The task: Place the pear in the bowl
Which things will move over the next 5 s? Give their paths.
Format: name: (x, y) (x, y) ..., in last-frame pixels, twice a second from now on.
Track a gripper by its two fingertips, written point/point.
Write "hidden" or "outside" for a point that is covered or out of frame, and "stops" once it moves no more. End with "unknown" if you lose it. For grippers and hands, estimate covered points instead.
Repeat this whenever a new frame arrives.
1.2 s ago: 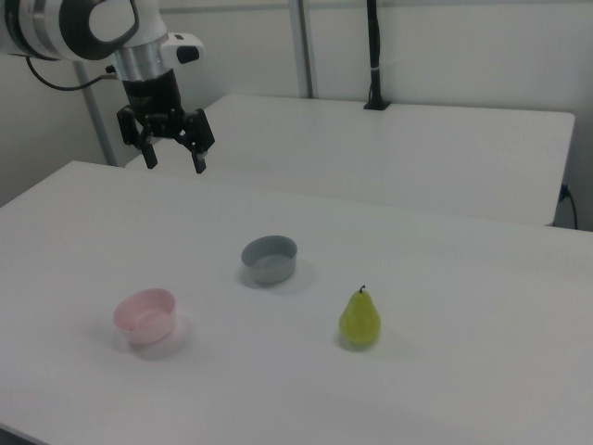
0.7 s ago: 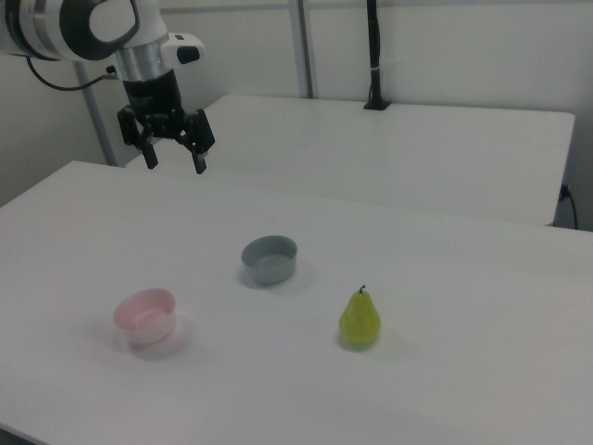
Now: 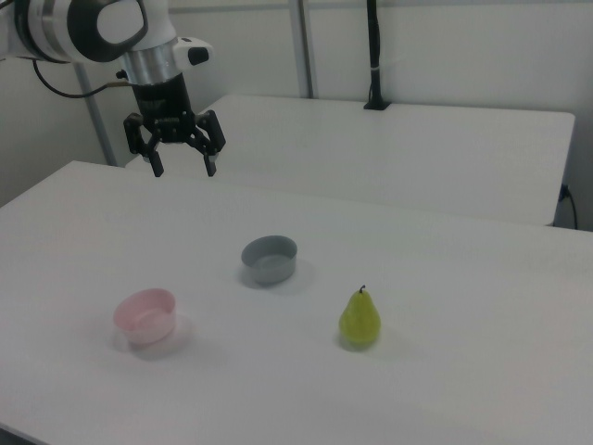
green pear: (359, 320) (359, 320) (359, 320) (359, 320) (359, 320) (357, 317) (351, 309) (344, 301) (316, 268) (273, 217) (228, 190)
gripper: (211, 175)/(163, 176) (252, 169)/(198, 176) (306, 208)/(251, 208) (366, 252)/(314, 247) (387, 290)/(338, 284) (388, 309)/(341, 302) (374, 319)/(343, 314) (369, 315)/(339, 310) (347, 271)/(315, 265) (295, 211)/(261, 208) (251, 185)/(218, 183)

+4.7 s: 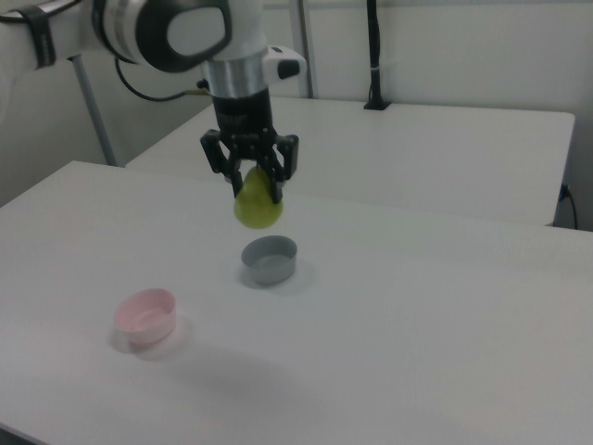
green pear: (258, 198) (211, 186) (170, 199) (151, 235) (146, 268) (142, 300) (143, 312) stops
gripper: (276, 199)/(242, 196) (233, 179)/(200, 177) (186, 200)/(154, 195) (152, 239)/(121, 236) (144, 274)/(114, 273) (157, 300)/(129, 299) (163, 303)/(130, 302) (172, 289)/(129, 287) (186, 228)/(141, 224) (203, 182)/(157, 177) (231, 172)/(186, 166)

